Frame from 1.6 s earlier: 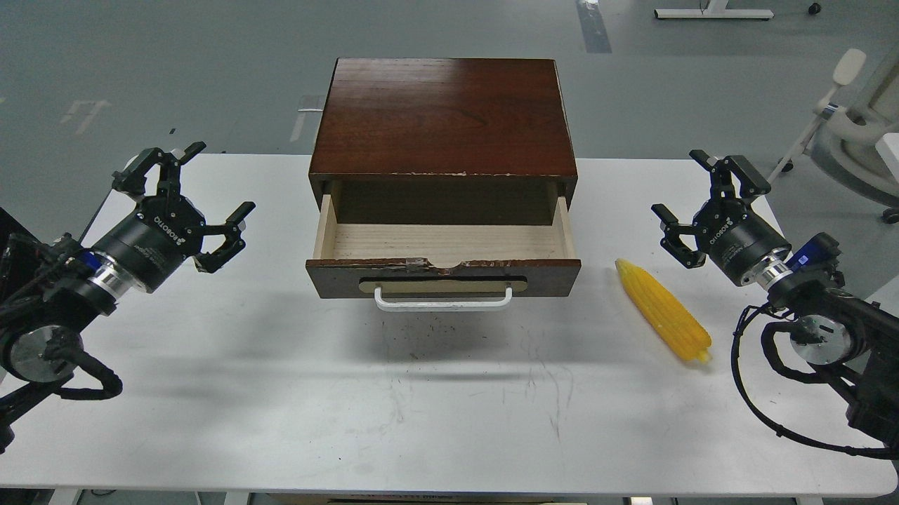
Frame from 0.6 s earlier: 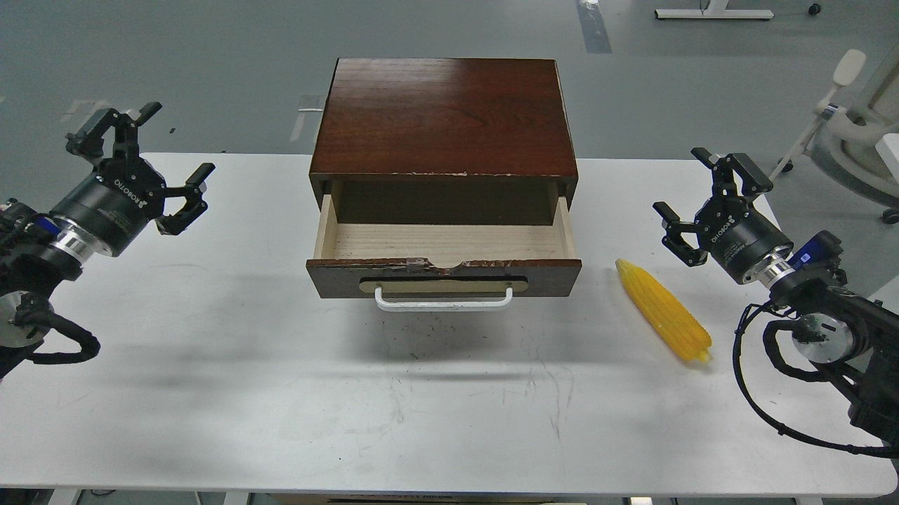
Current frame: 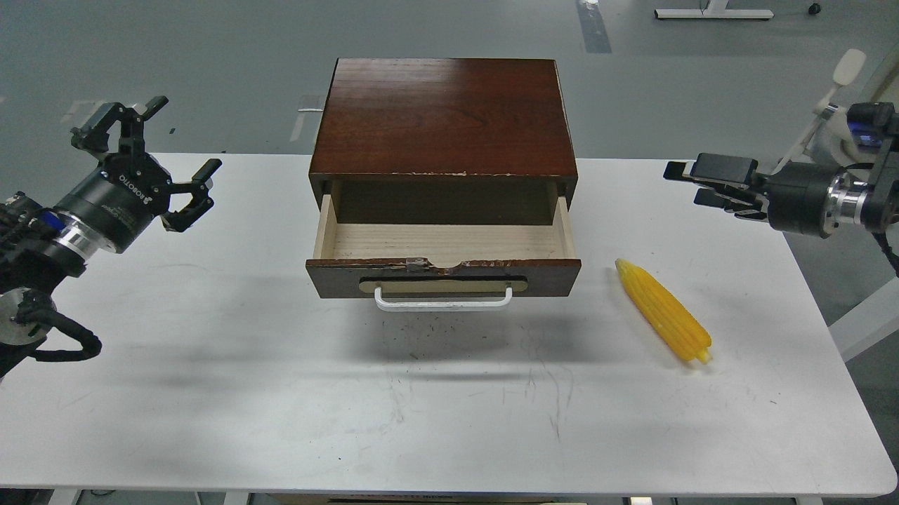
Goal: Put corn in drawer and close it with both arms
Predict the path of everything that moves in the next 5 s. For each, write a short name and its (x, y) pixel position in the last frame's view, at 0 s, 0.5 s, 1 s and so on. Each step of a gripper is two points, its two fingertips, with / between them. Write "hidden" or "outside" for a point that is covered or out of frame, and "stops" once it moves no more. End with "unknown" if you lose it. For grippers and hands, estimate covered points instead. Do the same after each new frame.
yellow corn cob: (664, 310) (664, 310) (665, 307) (667, 296) (648, 122) (488, 142) (426, 193) (420, 218) (430, 220) stops
robot's left gripper: (155, 96)/(208, 153) (160, 99)/(213, 155) (159, 99)/(212, 156) (159, 98)/(212, 155) (164, 97)/(217, 155) (154, 91)/(208, 150) (142, 89)/(197, 148) (133, 85)/(189, 145) (131, 83)/(188, 142) (136, 86)/(193, 145) (165, 107)/(216, 164)
robot's right gripper: (671, 163)/(696, 191) (657, 278)/(698, 267) (645, 315)/(678, 301) (660, 311)/(664, 309) (661, 126)/(666, 123) (499, 158)/(502, 152) (428, 215)/(429, 206) (436, 247)/(441, 202) (432, 230)/(440, 175) outside (699, 66)/(688, 117)

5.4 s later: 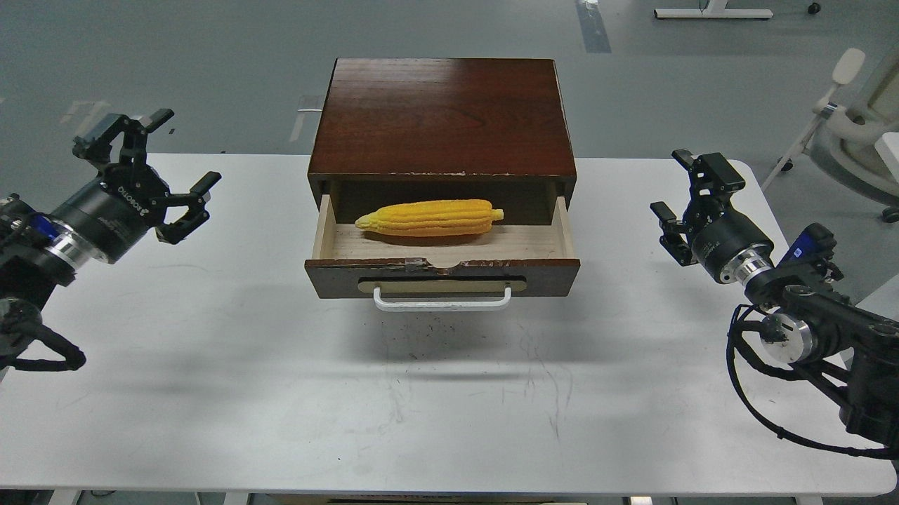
yellow corn cob: (433, 217) (433, 217) (433, 217) (433, 217) (433, 217) (433, 217) (432, 212) (431, 196) (431, 181) hidden hidden
wooden drawer with white handle: (444, 250) (444, 250) (444, 250) (444, 250) (444, 250) (444, 250) (444, 242) (443, 223) (442, 204) (442, 192) (442, 186)
robot's left gripper: (154, 102)/(201, 161) outside/(255, 18) (432, 288)/(419, 271) (437, 394)/(437, 394) (438, 338)/(438, 338) (429, 322)/(429, 322) (426, 309)/(426, 309) (428, 278)/(428, 278) (432, 242)/(432, 242) (430, 231)/(430, 231) (426, 224)/(426, 224)
robot's right gripper: (681, 157)/(658, 205) (681, 161)/(658, 208) (684, 167)/(662, 214) (688, 175)/(667, 222) (687, 179)/(666, 225) (688, 182)/(667, 228) (688, 185)/(667, 231) (690, 187)/(669, 233) (690, 195)/(669, 240) stops

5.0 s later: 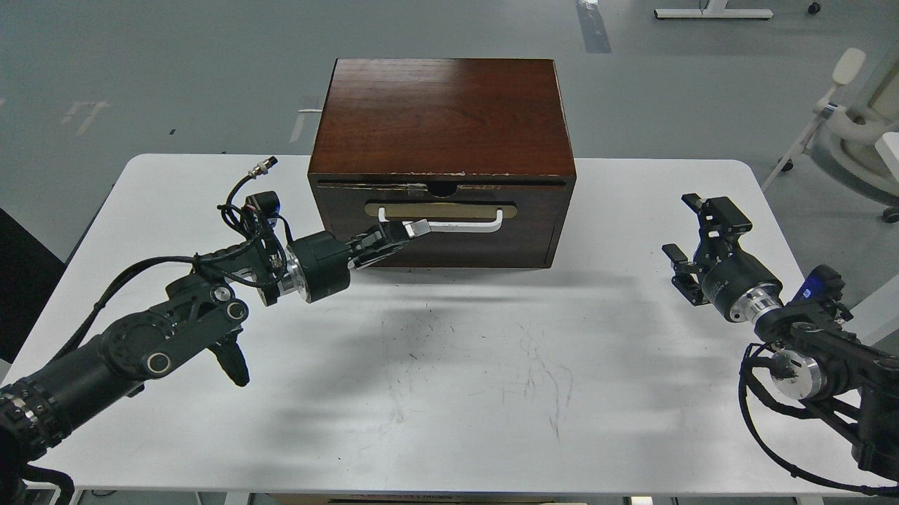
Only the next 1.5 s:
robot's left gripper: (426, 224)/(426, 224) (423, 221)/(423, 221) (428, 234)/(425, 240) (282, 64)/(317, 129)

